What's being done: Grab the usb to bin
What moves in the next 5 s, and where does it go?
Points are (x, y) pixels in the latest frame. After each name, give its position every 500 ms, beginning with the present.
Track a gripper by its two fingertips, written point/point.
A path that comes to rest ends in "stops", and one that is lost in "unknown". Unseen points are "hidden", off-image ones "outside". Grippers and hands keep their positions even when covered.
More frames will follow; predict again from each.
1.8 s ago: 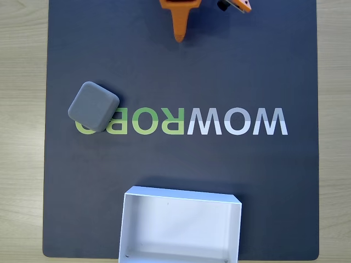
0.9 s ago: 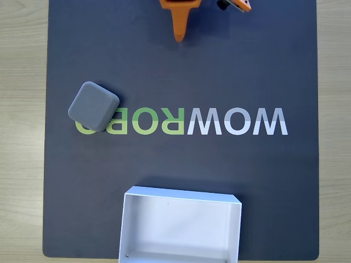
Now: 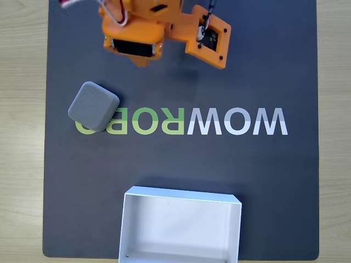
gray USB charger block: (94, 107) (94, 107) (94, 107) (94, 107) (94, 106) (95, 104) (93, 108) (100, 152) (135, 172) (206, 76) (237, 27)
gripper: (147, 51)/(147, 47) (112, 57)/(122, 6) (109, 74)/(120, 19) (100, 77)/(113, 26) (103, 77)/(115, 26) (98, 87)/(105, 58) (98, 88)/(106, 59) (107, 129)/(113, 96) (143, 141)/(141, 104) (195, 53)/(184, 19) (216, 22)/(199, 0)

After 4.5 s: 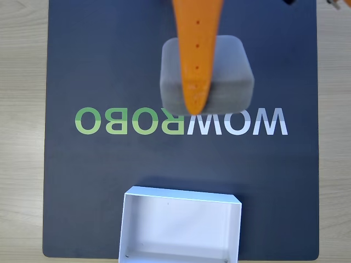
gray USB charger block: (206, 76) (237, 27) (224, 154) (189, 237) (170, 247) (170, 237) (173, 233) stops
gripper: (195, 53)/(184, 19) (216, 22)/(199, 0) (214, 130)/(200, 102) (189, 223)/(182, 185) (167, 228)/(164, 193) (166, 223)/(161, 181) (167, 220)/(158, 155) (170, 182)/(158, 106) (174, 101)/(168, 80) (187, 44)/(187, 43) (192, 32)/(192, 32)

